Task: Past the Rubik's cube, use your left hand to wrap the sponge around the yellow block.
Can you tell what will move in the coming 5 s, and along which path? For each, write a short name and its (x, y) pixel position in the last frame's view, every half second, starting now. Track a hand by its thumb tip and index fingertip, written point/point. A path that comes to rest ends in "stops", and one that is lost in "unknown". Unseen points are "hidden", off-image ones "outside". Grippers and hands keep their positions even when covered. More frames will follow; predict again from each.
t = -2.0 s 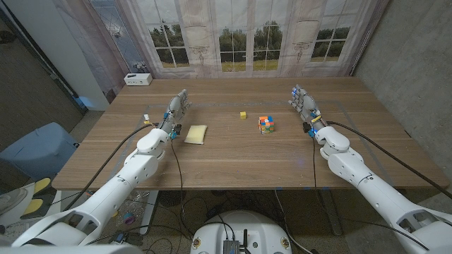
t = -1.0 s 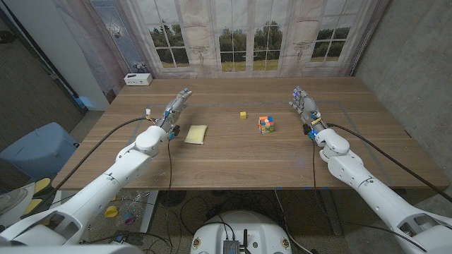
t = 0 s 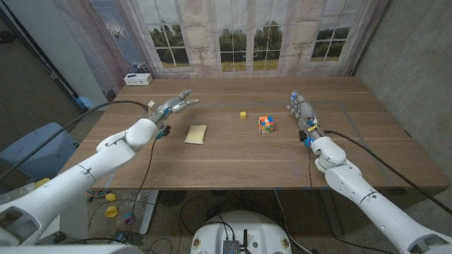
left robot hand: (198, 101)/(191, 90) (201, 107)/(195, 93) (202, 114)/(197, 97) (201, 121)/(198, 101) (201, 126)/(199, 105) (198, 130)/(199, 108) (195, 133)/(199, 110) (196, 136)/(200, 114) (197, 139)/(202, 117) (197, 141)/(202, 119) (197, 144)/(202, 121)
right robot hand: (287, 107)/(295, 92) (286, 109)/(293, 96) (286, 110)/(291, 96) (285, 108)/(290, 94) (285, 105)/(289, 91) (284, 103)/(287, 89) stops

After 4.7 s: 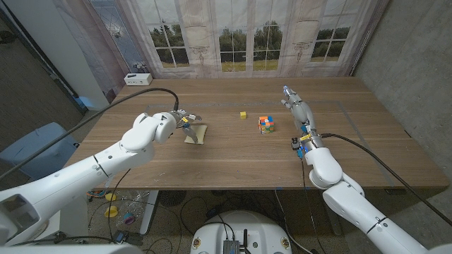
pale yellow sponge: (196, 134) (196, 134) (196, 134) (198, 133) (198, 129) (199, 122) (202, 112) (207, 105) (212, 100) (218, 96) (224, 94)
left robot hand: (196, 142)/(201, 119) (197, 145)/(202, 122) (198, 145)/(203, 124) (199, 142)/(203, 125) (199, 138)/(203, 121) (198, 132)/(204, 113) (201, 121)/(207, 103) (206, 113)/(212, 97) (212, 108)/(217, 92) (217, 104)/(222, 88) (224, 102)/(229, 86)
right robot hand: (282, 101)/(285, 86) (282, 101)/(286, 87) (283, 102)/(286, 87) (283, 102)/(285, 87) (282, 102)/(285, 87) (282, 101)/(284, 86) (282, 97)/(283, 82) (284, 95)/(284, 80) (285, 93)/(284, 78) (286, 92)/(285, 77) (289, 93)/(288, 77)

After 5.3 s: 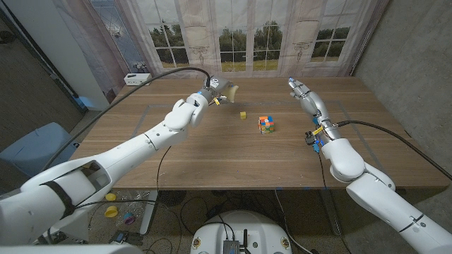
pale yellow sponge: (228, 93) (234, 95) (239, 98) (242, 102) (244, 106) (245, 110) stops
left robot hand: (228, 102)/(233, 85) (233, 103)/(239, 87) (237, 106)/(243, 90) (240, 109)/(247, 94) (242, 113)/(249, 98) (243, 117)/(251, 102) (244, 121)/(250, 105) stops
right robot hand: (291, 94)/(290, 78) (296, 96)/(295, 80) (299, 98)/(299, 82) (302, 99)/(302, 84) (304, 100)/(304, 84) (305, 100)/(306, 85) (306, 101)/(307, 85) (308, 101)/(309, 85) stops

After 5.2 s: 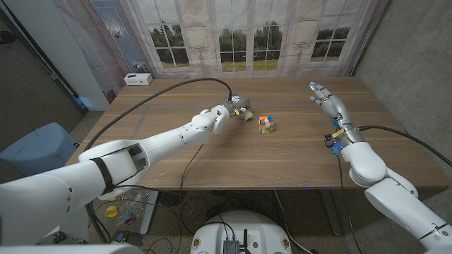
pale yellow sponge: (244, 114) (242, 108) (240, 103) (237, 99) (233, 97) (227, 95) (221, 94) (217, 93) (212, 91) (207, 89) (203, 89)
left robot hand: (244, 119)/(250, 107) (241, 113)/(246, 101) (238, 108)/(243, 97) (235, 104)/(238, 92) (231, 102)/(233, 89) (226, 101)/(228, 89) (222, 100)/(222, 88) (218, 98)/(217, 87) (216, 96)/(211, 85) (214, 94)/(206, 84) (210, 93)/(200, 84)
right robot hand: (311, 98)/(311, 83) (309, 99)/(309, 83) (307, 99)/(307, 84) (306, 99)/(306, 84) (304, 100)/(304, 85) (302, 100)/(301, 86) (299, 101)/(299, 86) (297, 101)/(298, 86) (296, 100)/(297, 85) stops

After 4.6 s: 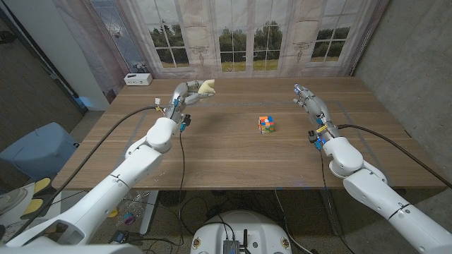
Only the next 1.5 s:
pale yellow sponge: (206, 89) (202, 89) (198, 89) (196, 89)
left robot hand: (213, 94)/(205, 83) (209, 93)/(199, 84) (205, 92)/(195, 85) (203, 92)/(192, 85)

